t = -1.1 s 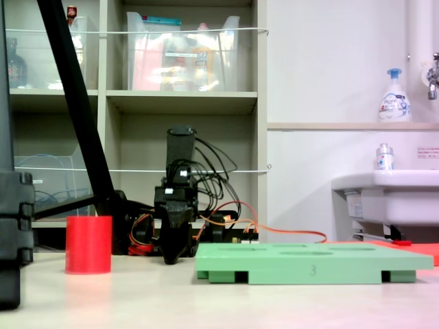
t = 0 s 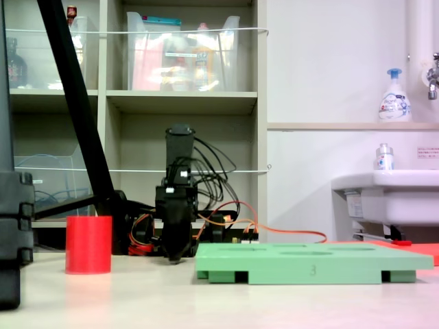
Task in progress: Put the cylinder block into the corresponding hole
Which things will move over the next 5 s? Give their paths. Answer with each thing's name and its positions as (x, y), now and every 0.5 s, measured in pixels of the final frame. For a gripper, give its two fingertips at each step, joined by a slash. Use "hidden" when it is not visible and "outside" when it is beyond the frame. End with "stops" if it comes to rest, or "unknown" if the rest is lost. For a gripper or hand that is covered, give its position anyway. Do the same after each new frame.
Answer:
red cylinder block: (89, 245) (89, 245) (89, 245) (89, 245) (88, 245) (86, 245) (91, 239) (159, 189) (261, 146) (344, 190) (348, 212)
black robot gripper: (176, 261)/(172, 261) (168, 184)/(123, 182) (157, 196)/(102, 192) (137, 231)/(90, 224) (115, 234)/(71, 228) (100, 239)/(65, 234) (106, 234)/(73, 231) (180, 186)/(140, 186) (287, 144)/(242, 146) (367, 186)/(332, 185) (371, 207)/(337, 208)

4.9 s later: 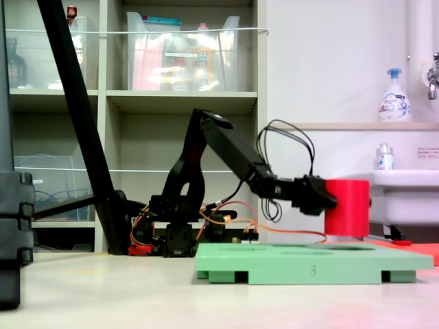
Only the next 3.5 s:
red cylinder block: (347, 208) (350, 227) (354, 238) (353, 244) stops
black robot gripper: (370, 202)/(336, 203) (373, 221)/(340, 224) (372, 229)/(344, 236) (362, 221)/(336, 234) (320, 142)/(317, 144) (185, 148)/(180, 148) (179, 220)/(174, 220) (175, 263)/(171, 263)

